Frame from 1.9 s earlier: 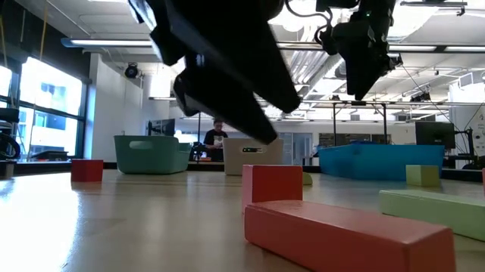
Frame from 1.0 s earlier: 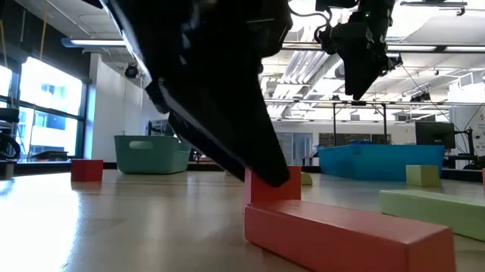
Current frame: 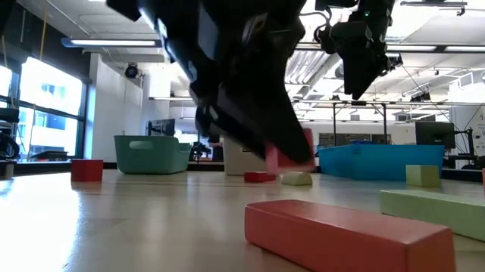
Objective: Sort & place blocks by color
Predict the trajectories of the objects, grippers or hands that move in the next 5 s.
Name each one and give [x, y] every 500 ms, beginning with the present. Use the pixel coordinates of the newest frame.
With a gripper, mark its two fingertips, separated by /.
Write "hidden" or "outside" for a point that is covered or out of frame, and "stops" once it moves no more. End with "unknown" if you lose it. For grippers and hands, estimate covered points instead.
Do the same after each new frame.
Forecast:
red cube block: [289, 151] [277, 100] [254, 103] [240, 113] [237, 132] [245, 149] hidden hidden hidden hidden hidden
green cube block: [422, 175] [422, 175] [422, 175] [422, 175] [422, 175] [422, 175] [422, 175] [422, 175] [422, 175] [413, 166] [370, 118]
robot's left gripper: [291, 166]/[301, 161] [280, 100]/[287, 97] [254, 105]/[259, 104] [240, 115]/[244, 114] [241, 136]/[245, 135] [241, 136]/[247, 134] [241, 128]/[249, 125] [242, 88]/[249, 82] [242, 76]/[249, 70] [244, 75]/[253, 65] [254, 66]/[264, 48]
robot's right gripper: [348, 95]/[355, 100] [348, 95]/[356, 100] [339, 92]/[348, 98] [334, 88]/[349, 96] [361, 110]/[381, 115] [400, 136]/[424, 137] [401, 149]/[430, 147] [407, 163]/[437, 161] [413, 181]/[439, 181] [408, 176]/[420, 177] [364, 125]/[370, 128]

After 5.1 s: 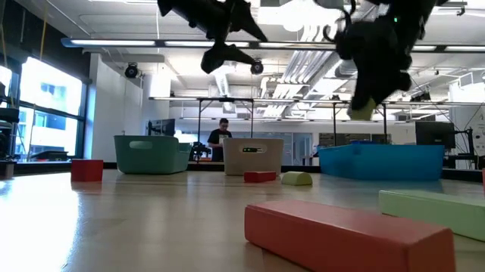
green cube block: [361, 108] hidden hidden hidden hidden hidden hidden hidden [268, 12] [241, 44] [197, 96]
robot's left gripper: [257, 61]/[267, 41] [271, 30]/outside outside outside outside outside outside outside outside [251, 62]/[255, 54] [197, 104]/[202, 103]
robot's right gripper: [356, 111]/[360, 115] [330, 22]/[327, 31] outside outside outside outside outside outside outside outside [289, 10]/[300, 14]

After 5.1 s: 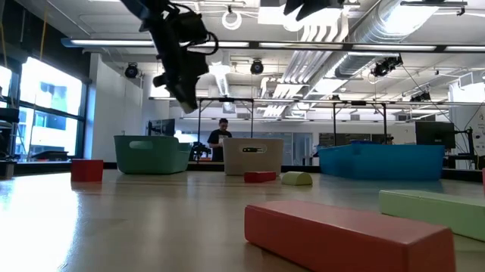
green cube block: [189, 107] [171, 123] [168, 136] hidden hidden hidden hidden hidden hidden hidden hidden
flat red block: [260, 177] [260, 177] [260, 177] [260, 177] [260, 177] [260, 177] [260, 177] [260, 177] [260, 177] [262, 177] [257, 159]
robot's left gripper: [189, 107]/[193, 107] [172, 124]/[176, 125] [168, 140]/[172, 140] [166, 143]/[172, 144] [170, 141]/[177, 140] [176, 107]/[185, 104] [169, 74]/[178, 66] [158, 69]/[167, 62] [158, 69]/[167, 62] [159, 70]/[167, 63] [164, 71]/[172, 67]
robot's right gripper: [285, 16]/[295, 21] [273, 46]/[284, 49] [270, 48]/[281, 54] [267, 46]/[278, 52] [262, 46]/[270, 54] [251, 78]/[247, 81] [252, 130]/[241, 129] [267, 165]/[252, 162] [269, 182]/[254, 176] [266, 182]/[262, 181] [255, 159]/[252, 159]

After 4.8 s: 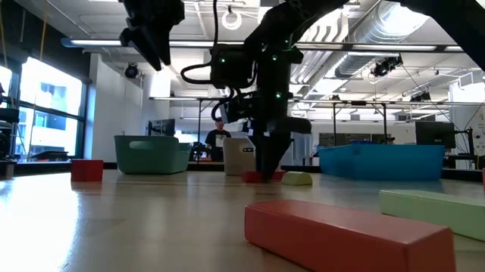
flat red block: [264, 177] [250, 133] [257, 101] [286, 94] [328, 98] hidden hidden hidden hidden hidden hidden
robot's left gripper: [160, 70]/[168, 66] [175, 70]/[184, 67] [177, 71]/[185, 69] [175, 72]/[183, 70] [176, 72]/[184, 70] [178, 72]/[185, 70] [184, 69]/[191, 66] [183, 70]/[191, 66] [187, 67]/[195, 63] [194, 62]/[202, 56] [204, 47]/[213, 34]
robot's right gripper: [267, 177]/[264, 176] [249, 134]/[248, 133] [259, 99]/[259, 99] [284, 93]/[285, 93] [327, 101]/[330, 99] [374, 141]/[379, 139] [372, 156]/[384, 153] [365, 151]/[383, 149] [345, 119]/[363, 123] [322, 101]/[338, 109] [322, 83]/[332, 96]

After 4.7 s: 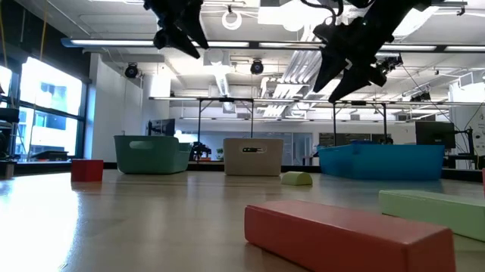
red rectangular block: [483, 181] [483, 181] [483, 181] [483, 181] [483, 181] [483, 181] [483, 181] [483, 183] [415, 136] [337, 100] [268, 90]
robot's left gripper: [199, 57]/[207, 49] [205, 36]/[215, 20] [195, 4]/outside outside outside outside outside outside outside [187, 9]/outside [195, 31]/[207, 19]
robot's right gripper: [316, 93]/[329, 102] [326, 63]/[334, 80] [348, 14]/[352, 40] [418, 28]/[417, 56] outside outside outside outside [481, 154]/[477, 154] [328, 93]/[331, 98] [270, 94]/[275, 97]

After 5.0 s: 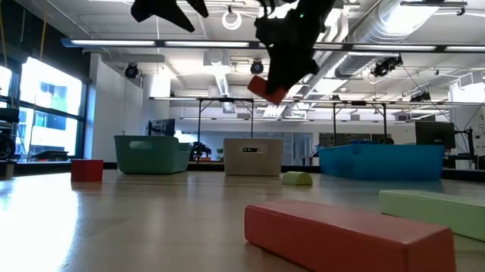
red rectangular block: [268, 90] [261, 110] [255, 130] hidden hidden hidden hidden hidden hidden hidden hidden
robot's left gripper: [195, 31]/[207, 19] [193, 46]/[205, 39] [192, 50]/[202, 46] [193, 49]/[203, 46] [195, 50]/[204, 45] [196, 50]/[205, 44] [196, 55]/[208, 47] [223, 74]/[236, 66] [253, 121]/[266, 115] [278, 141]/[293, 135] [292, 149]/[308, 144]
robot's right gripper: [270, 94]/[275, 97] [254, 99]/[260, 100] [254, 133]/[260, 134] [254, 141]/[265, 142] [246, 112]/[259, 116] [263, 72]/[274, 72] [262, 44]/[274, 46] [263, 40]/[275, 42] [265, 42]/[276, 44] stops

